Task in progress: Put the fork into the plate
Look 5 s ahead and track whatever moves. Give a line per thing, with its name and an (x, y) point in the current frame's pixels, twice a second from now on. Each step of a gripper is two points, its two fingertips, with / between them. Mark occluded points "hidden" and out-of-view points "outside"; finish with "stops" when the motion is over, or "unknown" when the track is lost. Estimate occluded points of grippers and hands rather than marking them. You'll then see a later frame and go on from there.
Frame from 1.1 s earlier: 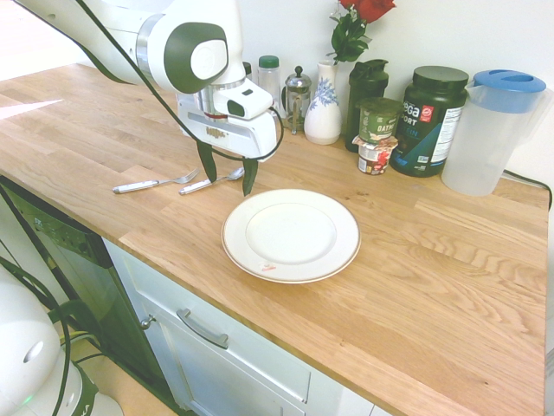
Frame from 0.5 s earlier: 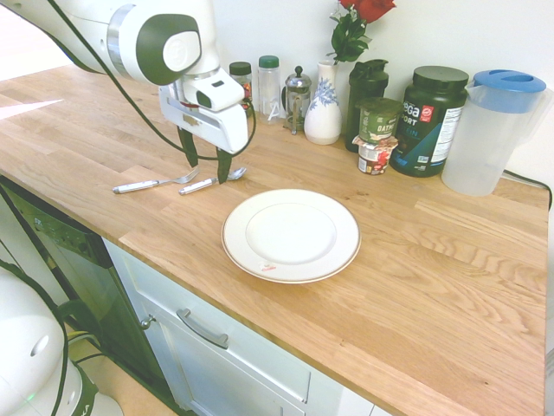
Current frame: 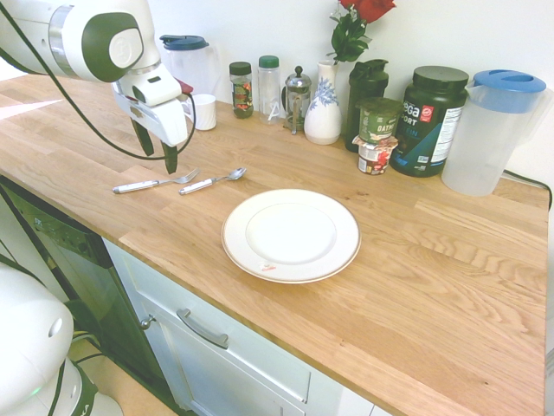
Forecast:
fork with white handle: (156, 182) (156, 182) (156, 182) (156, 182) (156, 182) (158, 181) (169, 179) (210, 174) (245, 176) (264, 194) (282, 211)
gripper: (173, 169)/(153, 153) (154, 181)/(139, 163) (143, 189)/(131, 170) (144, 194)/(133, 174) (144, 191)/(136, 177) (143, 188)/(139, 180) (151, 182)/(151, 181) (187, 151)/(187, 150) (230, 181)/(229, 180) (255, 196)/(254, 195) (266, 215)/(265, 214)

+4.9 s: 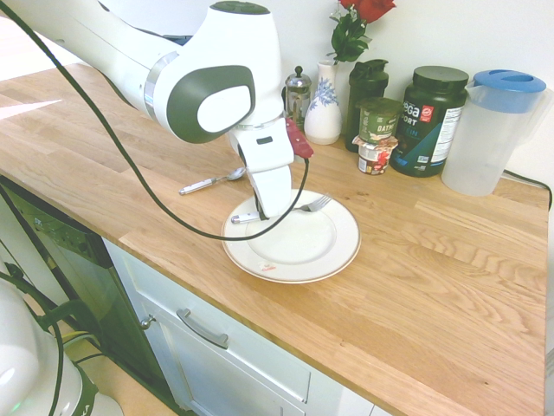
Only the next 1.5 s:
fork with white handle: (281, 211) (286, 217) (290, 223) (291, 224)
gripper: (264, 214)/(264, 213) (268, 224)/(268, 223) (272, 227)/(272, 225) (273, 228)/(271, 224)

